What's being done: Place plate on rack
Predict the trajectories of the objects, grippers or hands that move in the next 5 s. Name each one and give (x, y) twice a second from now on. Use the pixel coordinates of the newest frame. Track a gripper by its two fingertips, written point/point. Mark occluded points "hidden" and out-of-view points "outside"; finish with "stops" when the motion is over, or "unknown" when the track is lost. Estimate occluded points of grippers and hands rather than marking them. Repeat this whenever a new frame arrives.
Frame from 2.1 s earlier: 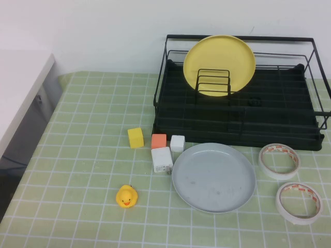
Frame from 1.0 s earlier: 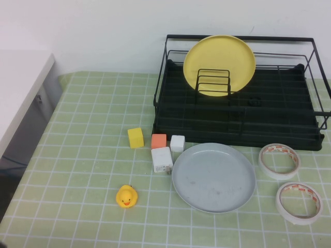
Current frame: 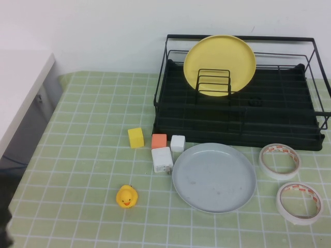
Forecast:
grey plate: (214, 178) (214, 178) (214, 178) (214, 178) (219, 178) (226, 177) (232, 177) (248, 162) (244, 160) (246, 142) (242, 122)
robot's left gripper: (5, 212)/(5, 212) (92, 160)/(92, 160) (151, 172)/(169, 176) (172, 180)/(190, 182) (174, 185)/(191, 186) (183, 184)/(184, 184) (191, 169)/(191, 169) (202, 147)/(202, 147) (192, 146)/(193, 146) (194, 132)/(195, 132) (183, 125)/(192, 126)
robot's right gripper: outside outside outside outside outside outside outside outside (306, 146)/(322, 137) (265, 161)/(270, 155) (260, 127)/(262, 123)

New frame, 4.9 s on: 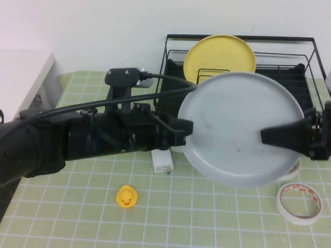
grey plate: (241, 130) (244, 89) (233, 71) (222, 52) (218, 38) (217, 44) (217, 59) (218, 70) stops
robot's left gripper: (189, 127)/(192, 128) (130, 111)/(146, 109) (80, 141)/(81, 141) (76, 165)/(77, 165) (77, 166)/(77, 166) (76, 169)/(76, 169) (77, 170)/(77, 170) (77, 171)/(77, 171) (75, 191)/(75, 192) (28, 232)/(28, 232) (21, 240)/(21, 240)
robot's right gripper: (261, 136)/(264, 132) (263, 87)/(265, 82) (249, 27)/(251, 22) (237, 38)/(239, 33) (233, 40)/(235, 36) (233, 39)/(235, 34) (230, 55)/(232, 50) (229, 53)/(239, 39) outside outside outside

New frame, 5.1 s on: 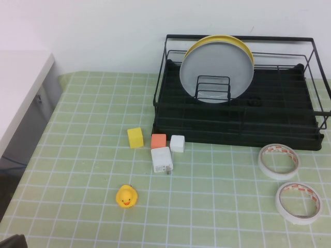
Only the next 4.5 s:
robot's left gripper: (21, 241)/(21, 241) outside outside outside outside outside outside outside outside outside

